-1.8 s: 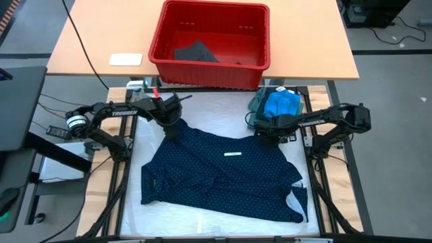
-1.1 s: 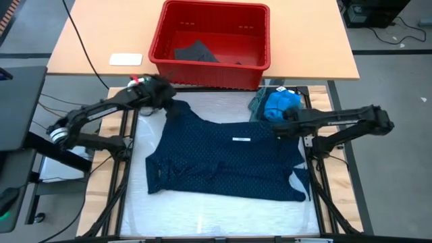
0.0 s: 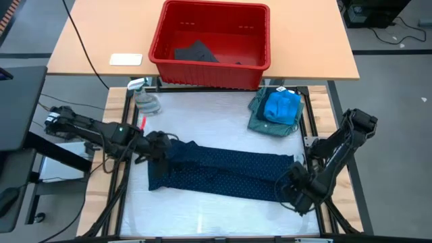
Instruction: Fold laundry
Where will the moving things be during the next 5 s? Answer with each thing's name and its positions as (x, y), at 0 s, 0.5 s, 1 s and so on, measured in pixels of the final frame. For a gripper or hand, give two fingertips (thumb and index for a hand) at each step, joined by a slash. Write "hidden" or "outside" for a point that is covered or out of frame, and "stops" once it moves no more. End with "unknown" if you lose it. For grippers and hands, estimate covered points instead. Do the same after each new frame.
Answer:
robot's left gripper: (169, 158)/(169, 158) (167, 168)/(169, 173) (166, 146)/(171, 154) (173, 143)/(177, 151) (170, 142)/(174, 150) (169, 142)/(173, 150) (180, 147)/(183, 155) (184, 164)/(189, 171) (193, 161)/(197, 168) (203, 117)/(205, 124) (208, 157)/(208, 165)
robot's right gripper: (296, 179)/(296, 179) (288, 194)/(293, 190) (239, 155)/(243, 152) (200, 146)/(203, 142) (196, 149)/(198, 147) (206, 153)/(206, 153) (216, 156)/(218, 154) (257, 163)/(260, 159) (274, 184)/(277, 181) (243, 195)/(246, 194) (256, 198)/(256, 193)

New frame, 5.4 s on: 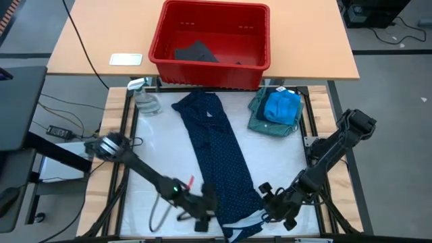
navy polka-dot garment: (222, 167) (222, 167) (219, 168) (217, 162) (213, 154) (212, 152) (212, 151) (211, 150) (212, 151) (223, 161) (225, 153)
robot's left gripper: (220, 204)/(219, 215) (227, 215)/(224, 225) (225, 224)/(225, 225) (221, 211)/(221, 211) (206, 179)/(206, 179) (200, 162)/(204, 165) (193, 158)/(199, 166) (205, 196)/(207, 206) (208, 194)/(210, 201) (213, 205)/(213, 205) (216, 139)/(216, 139)
robot's right gripper: (265, 218)/(260, 210) (266, 221)/(259, 210) (258, 220)/(258, 220) (252, 208)/(252, 208) (231, 169)/(231, 168) (225, 156)/(226, 153) (232, 160)/(232, 155) (234, 196)/(232, 188) (235, 195)/(235, 193) (250, 208)/(250, 208) (241, 148)/(241, 148)

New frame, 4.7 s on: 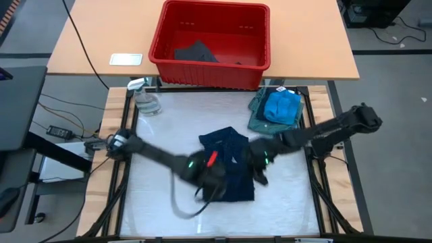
navy polka-dot garment: (227, 165) (224, 145) (225, 137) (225, 137) (246, 153) (263, 166) stops
hand on the left: outside outside outside outside outside outside (173, 212)/(162, 201) (176, 205)/(165, 194) (181, 186)/(169, 177) stops
robot's left gripper: (211, 176)/(211, 176) (216, 125)/(216, 125) (212, 114)/(214, 115) (215, 115)/(219, 118) (209, 129)/(214, 132) (199, 100)/(203, 103) (191, 53)/(194, 56) (191, 55)/(194, 56) (189, 35)/(194, 37) (194, 43)/(199, 45) (189, 63)/(194, 66)
robot's right gripper: (243, 183)/(243, 183) (240, 133)/(241, 133) (241, 122)/(243, 120) (229, 125)/(230, 121) (246, 155)/(247, 152) (278, 164)/(279, 163) (270, 133)/(271, 130) (241, 101)/(243, 101) (226, 82)/(228, 81) (219, 61)/(223, 59) (224, 53)/(228, 52)

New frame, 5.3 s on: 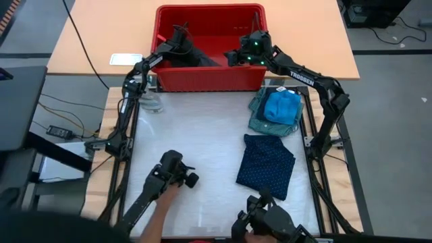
dark gray shorts: (195, 59) (200, 42) (195, 43) (196, 68) (200, 103) (199, 142) (196, 154) (196, 155) (196, 155) (194, 159) (191, 181)
hand on the left: (180, 184)/(172, 175) (168, 189)/(159, 180) (144, 224)/(135, 219) outside outside outside outside outside outside outside outside
robot's left gripper: (192, 62)/(192, 63) (192, 14)/(192, 14) (190, 14)/(191, 14) (191, 77)/(191, 77) (193, 151)/(193, 151) (202, 173)/(202, 173) (186, 178)/(192, 187) (159, 194)/(166, 200) (164, 190)/(172, 200) (176, 203)/(177, 204) (171, 226)/(171, 227)
robot's right gripper: (224, 54)/(227, 53) (221, 55)/(224, 54) (221, 54)/(224, 52) (239, 60)/(242, 57) (250, 96)/(252, 92) (258, 129)/(260, 126) (240, 157)/(241, 154) (212, 168)/(214, 165) (210, 170)/(212, 166) (212, 173)/(213, 169) (201, 183)/(199, 176)

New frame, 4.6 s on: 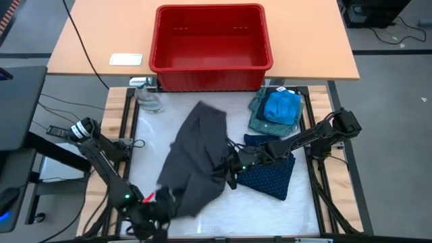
dark gray shorts: (194, 161) (190, 186) (195, 181) (200, 176) (202, 174) (203, 173) (202, 165) (201, 157) (205, 111) (208, 146) (207, 177)
robot's left gripper: (179, 214)/(179, 215) (168, 228)/(168, 228) (160, 226)/(160, 227) (157, 187)/(158, 188) (157, 189)/(158, 189) (155, 187)/(156, 188) (156, 188)/(156, 188) (148, 173)/(148, 173) (156, 128)/(156, 128) (169, 173)/(169, 174) (159, 206)/(159, 206)
robot's right gripper: (212, 174)/(212, 170) (195, 187)/(194, 178) (192, 167)/(193, 164) (238, 169)/(238, 169) (186, 149)/(186, 146) (167, 157)/(167, 149) (172, 162)/(171, 155) (176, 146)/(176, 145) (219, 64)/(219, 64) (239, 152)/(239, 152) (238, 221)/(238, 221)

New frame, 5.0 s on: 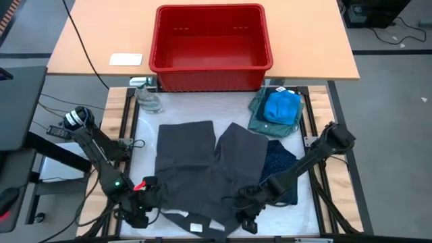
dark gray shorts: (207, 177) (206, 180) (206, 180) (212, 166) (215, 156) stops
robot's left gripper: (159, 206)/(159, 206) (157, 214)/(157, 223) (175, 197)/(180, 202) (177, 203)/(184, 205) (154, 186)/(162, 189) (164, 179)/(172, 181) (168, 173)/(176, 174) (164, 173)/(172, 174) (171, 171)/(179, 171) (173, 163)/(179, 165) (173, 168)/(177, 169)
robot's right gripper: (238, 221)/(238, 221) (223, 206)/(222, 202) (203, 137)/(203, 137) (223, 123)/(223, 123) (217, 132)/(217, 132) (216, 146)/(216, 146) stops

